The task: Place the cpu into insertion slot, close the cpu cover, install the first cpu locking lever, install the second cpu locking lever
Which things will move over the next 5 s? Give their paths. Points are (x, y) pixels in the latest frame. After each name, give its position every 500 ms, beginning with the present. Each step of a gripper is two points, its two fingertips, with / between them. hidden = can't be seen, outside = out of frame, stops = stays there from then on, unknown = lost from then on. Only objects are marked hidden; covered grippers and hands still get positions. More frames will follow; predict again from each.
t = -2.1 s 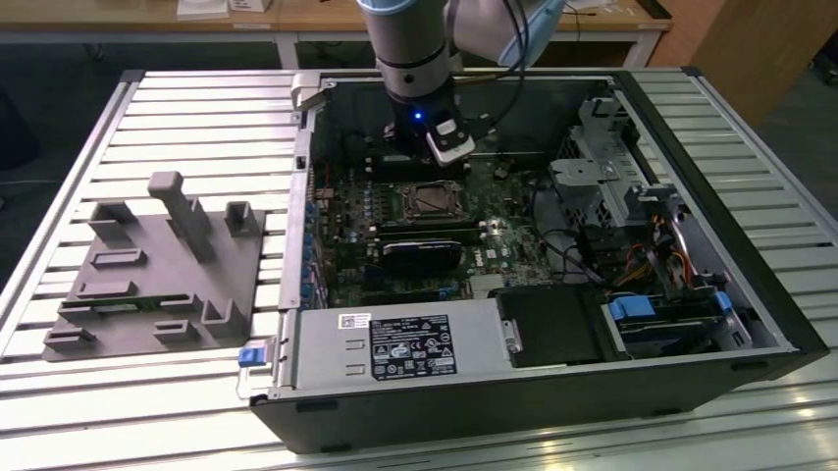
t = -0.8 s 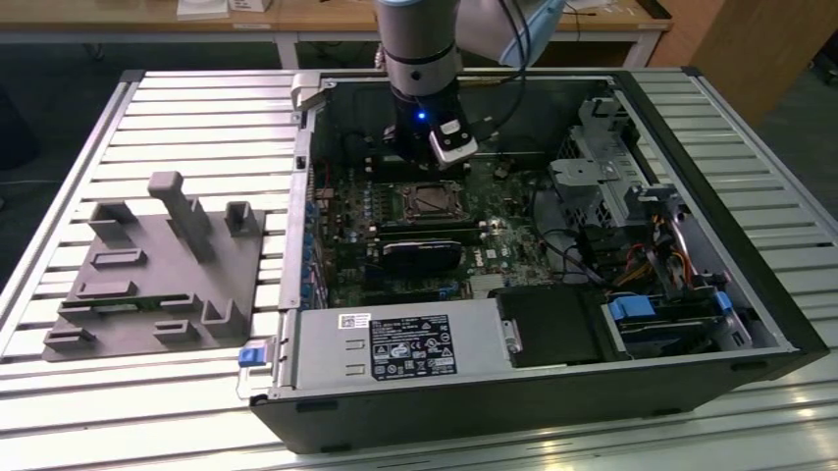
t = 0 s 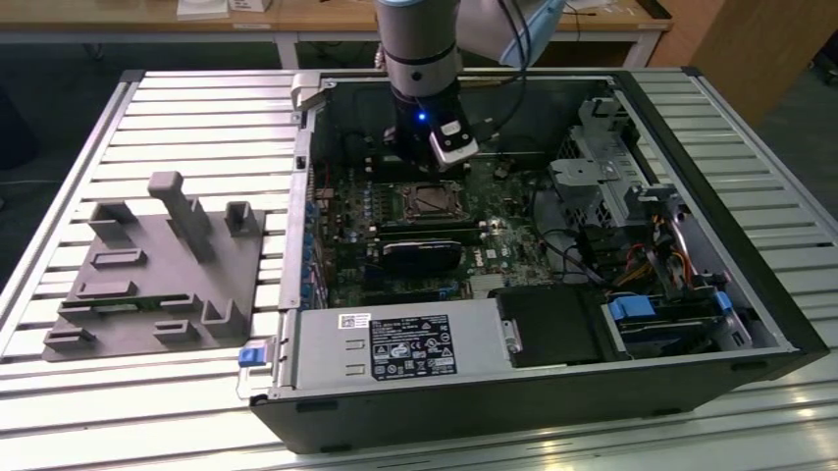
gripper: (435, 185)/(435, 185) (436, 190)/(435, 190) (437, 195)/(436, 195) (438, 201)/(438, 201) (438, 204)/(438, 204) (439, 201)/(438, 201) stops

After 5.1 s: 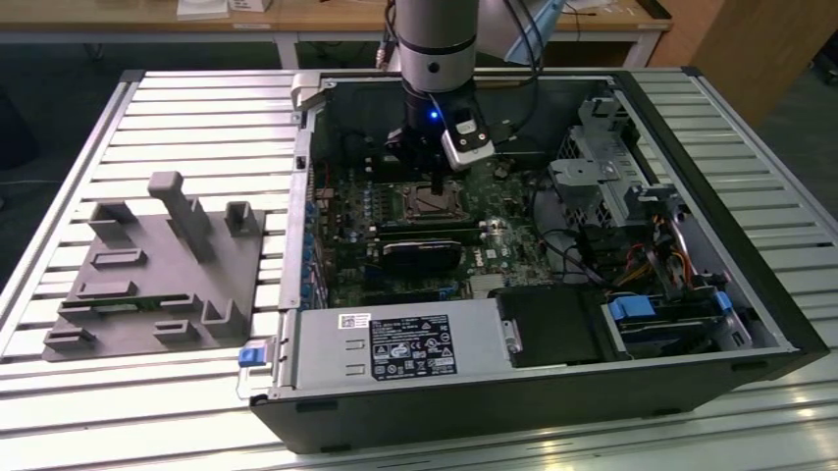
gripper: (438, 196)/(437, 196) (438, 196)/(437, 196) (438, 196)/(437, 196) (438, 197)/(438, 197) (439, 202)/(439, 202) (440, 204)/(439, 204) (441, 206)/(440, 206) (442, 211)/(441, 211) (435, 214)/(435, 214) (429, 217)/(429, 217) (426, 219)/(425, 219)

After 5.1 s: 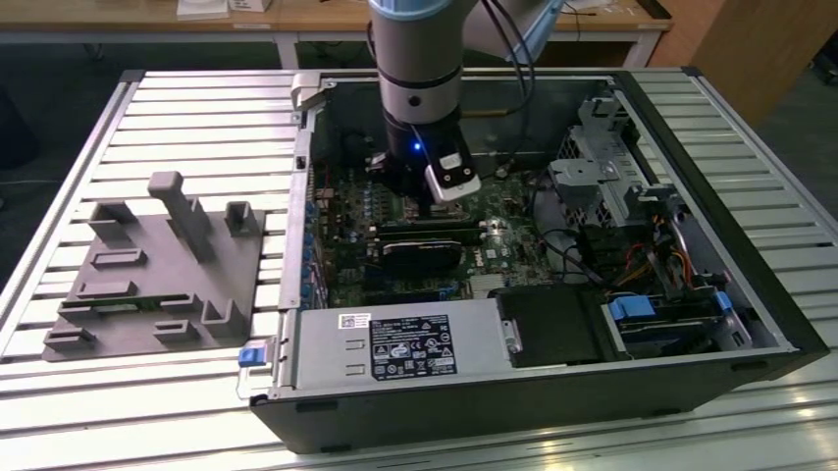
gripper: (425, 218)/(425, 218) (422, 220)/(422, 220) (420, 222)/(419, 222) (417, 226)/(416, 226) (413, 223)/(413, 223) (409, 223)/(408, 223) (404, 223)/(404, 223) stops

